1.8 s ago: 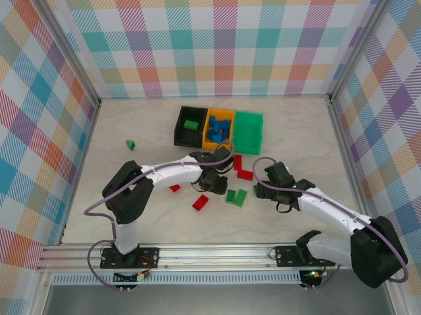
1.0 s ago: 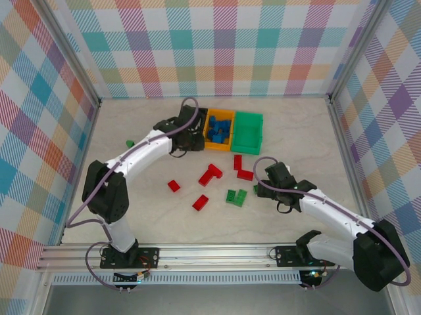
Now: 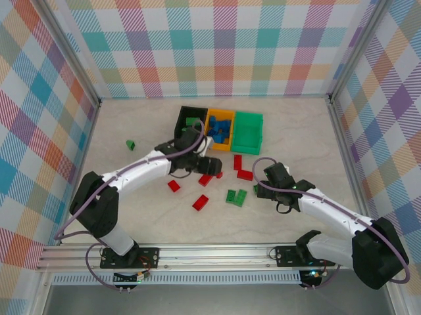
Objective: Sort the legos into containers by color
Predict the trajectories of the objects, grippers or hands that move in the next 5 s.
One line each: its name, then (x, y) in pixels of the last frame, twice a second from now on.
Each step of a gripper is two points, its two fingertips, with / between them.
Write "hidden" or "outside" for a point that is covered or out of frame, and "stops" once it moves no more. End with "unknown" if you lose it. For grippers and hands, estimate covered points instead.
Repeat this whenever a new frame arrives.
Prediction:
stepped green lego brick: (231, 196) (231, 196) (231, 197) (228, 197) (224, 197) (223, 196) hidden hidden hidden (191, 125) (191, 125)
robot's left gripper: (203, 166)/(218, 168) (215, 191)/(230, 196) (224, 191)/(238, 196) (222, 192)/(233, 196) (222, 194)/(227, 196) (221, 187)/(227, 189) (197, 139)/(203, 139) (186, 118)/(202, 118) (186, 130)/(204, 130) (212, 169)/(228, 174) (230, 188)/(244, 194)

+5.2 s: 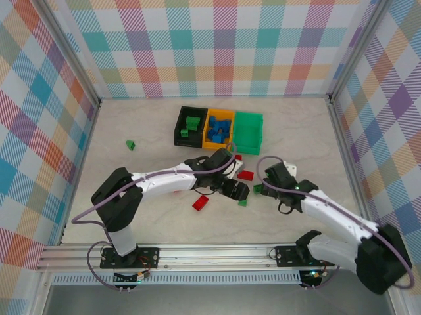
long green lego brick: (243, 198) hidden hidden hidden hidden (207, 143) hidden hidden (197, 135) stops
robot's left gripper: (232, 190)/(246, 196) (238, 196)/(252, 203) (237, 199)/(249, 205) (240, 200)/(246, 202) (231, 190)/(238, 191) (203, 151)/(210, 151) (186, 128)/(199, 125) (193, 140)/(207, 138) (228, 164)/(241, 168) (250, 177)/(260, 186) (254, 179)/(262, 190)
robot's right gripper: (269, 186)/(290, 190) (278, 186)/(298, 195) (273, 188)/(294, 196) (273, 188)/(293, 195) (272, 188)/(293, 195) (272, 188)/(292, 195) (272, 188)/(293, 195) (272, 187)/(293, 195) (274, 185)/(294, 194) (283, 185)/(301, 198) (282, 184)/(298, 198)

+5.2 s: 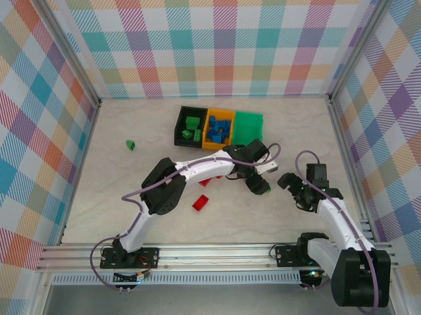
long green lego brick: (261, 188) hidden hidden hidden hidden hidden hidden (189, 130) stops
robot's left gripper: (256, 178)/(264, 190) (260, 181)/(266, 191) (260, 183)/(264, 190) (250, 187)/(254, 193) (235, 166)/(241, 170) (198, 143)/(205, 144) (182, 130)/(190, 127) (169, 131)/(184, 126) (130, 139)/(145, 129) (126, 148)/(139, 138) (125, 146)/(137, 138)

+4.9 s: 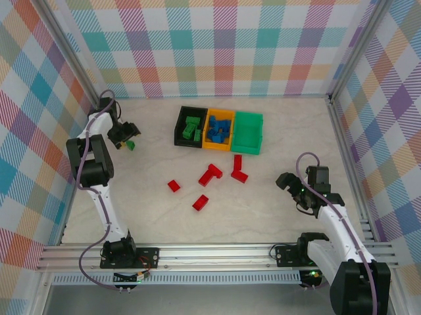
small sloped green lego: (130, 145) (130, 145) (130, 145) (153, 140) hidden hidden hidden (199, 125) stops
robot's left gripper: (125, 145)/(137, 137) (126, 147)/(136, 141) (129, 149)/(136, 145) (149, 143)/(156, 141) (183, 132)/(190, 132) (195, 121)/(202, 121) (189, 118)/(200, 118) (182, 138)/(195, 138) (180, 161)/(192, 159) (180, 167)/(191, 164) (178, 170)/(190, 167)
robot's right gripper: (280, 181)/(296, 195) (280, 181)/(296, 195) (280, 181)/(296, 194) (280, 181)/(296, 194) (280, 181)/(296, 194) (280, 181)/(296, 194) (280, 181)/(296, 194) (280, 181)/(295, 194) (269, 184)/(284, 193) (254, 178)/(271, 181) (245, 179)/(263, 180)

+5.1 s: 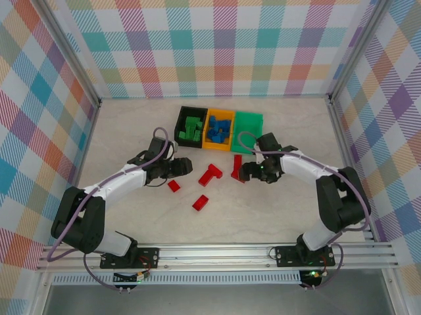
long red lego brick: (239, 176) (239, 176) (244, 162) (246, 140) (241, 135) (245, 134) stops
small red lego brick: (174, 186) (174, 186) (174, 186) (174, 186) (174, 186) (174, 186) (176, 182) (179, 179) (185, 172) hidden hidden
robot's left gripper: (178, 170)/(190, 167) (175, 171)/(188, 168) (173, 174)/(185, 171) (172, 179)/(185, 176) (163, 186)/(180, 182) (163, 191)/(180, 187) (169, 188)/(182, 186) (173, 185)/(180, 184) (195, 160)/(201, 160) (222, 142)/(228, 142) (237, 126)/(248, 126)
robot's right gripper: (242, 178)/(260, 179) (232, 178)/(247, 175) (237, 179)/(243, 177) (242, 142)/(248, 142) (237, 134)/(250, 133) (244, 148)/(257, 147) (248, 163)/(261, 162) (255, 179)/(269, 180) (260, 186)/(274, 187) stops

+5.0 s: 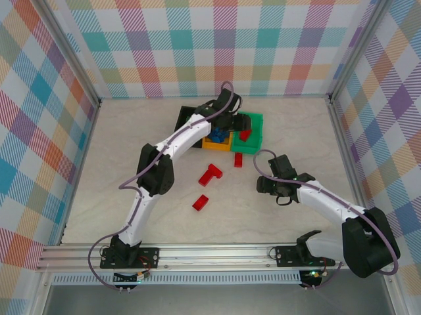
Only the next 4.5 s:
long red lego brick: (238, 159) (238, 159) (238, 159) (238, 159) hidden hidden hidden hidden hidden (243, 133)
robot's left gripper: (237, 126)/(248, 126) (221, 144)/(233, 143) (203, 159)/(216, 158) (193, 169)/(205, 168) (189, 172)/(202, 171) (189, 172)/(202, 171) (195, 174)/(208, 173) (200, 179)/(213, 179) (194, 184)/(209, 185) (195, 180)/(210, 185)
robot's right gripper: (261, 185)/(275, 187) (259, 188)/(273, 189) (246, 168)/(259, 170) (233, 160)/(247, 161) (235, 162)/(242, 163) (242, 167)/(249, 167) (245, 154)/(253, 155) (242, 132)/(250, 133) (237, 127)/(249, 128) (246, 144)/(259, 145)

